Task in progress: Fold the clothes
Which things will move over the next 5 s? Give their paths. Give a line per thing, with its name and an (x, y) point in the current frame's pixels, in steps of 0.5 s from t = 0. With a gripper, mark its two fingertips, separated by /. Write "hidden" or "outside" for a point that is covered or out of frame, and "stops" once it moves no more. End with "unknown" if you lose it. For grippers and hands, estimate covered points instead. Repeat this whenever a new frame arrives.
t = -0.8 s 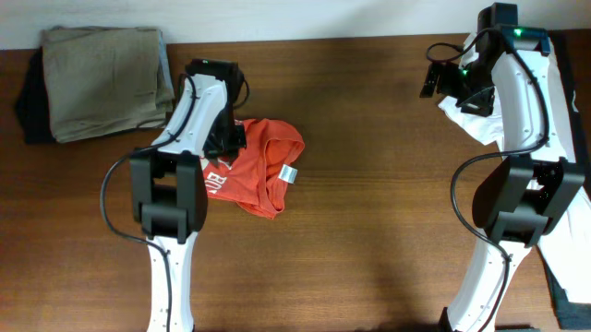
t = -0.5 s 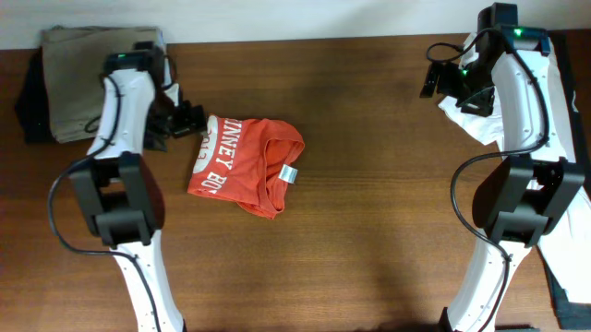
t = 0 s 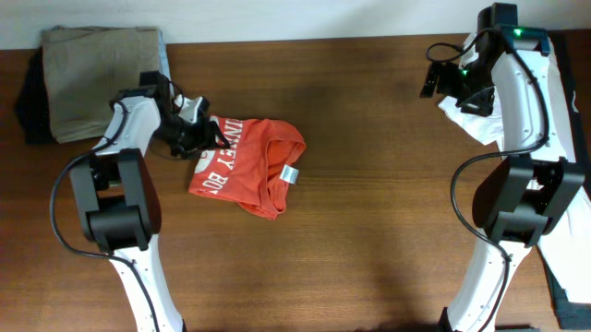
red T-shirt with white lettering: (249, 164) (205, 121) (160, 78) (126, 59) (111, 77) stops
robot's left gripper: (209, 150)/(228, 143) (185, 95)/(187, 95) (124, 30)/(126, 29) (82, 53)/(85, 52) (49, 82)/(62, 75) (72, 114)/(72, 114) (88, 106)/(88, 106) (41, 54)/(81, 25) (61, 65)/(98, 37) stops
robot's right gripper: (422, 95)/(461, 110) (422, 95)/(461, 110) (422, 95)/(461, 110) (422, 95)/(461, 110) (422, 95)/(461, 110) (422, 95)/(461, 110) (422, 95)/(461, 110) (408, 93)/(443, 111) (441, 147)/(498, 150) (417, 180)/(467, 176) (411, 207)/(459, 199)

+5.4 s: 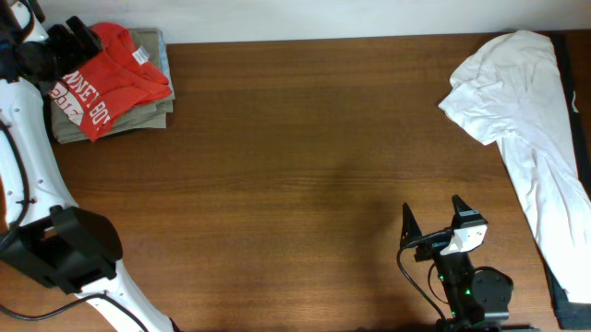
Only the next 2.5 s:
robot's left gripper: (62, 65)/(99, 37) (64, 66)/(101, 38) (164, 217)/(211, 210) (142, 216)/(189, 208) stops

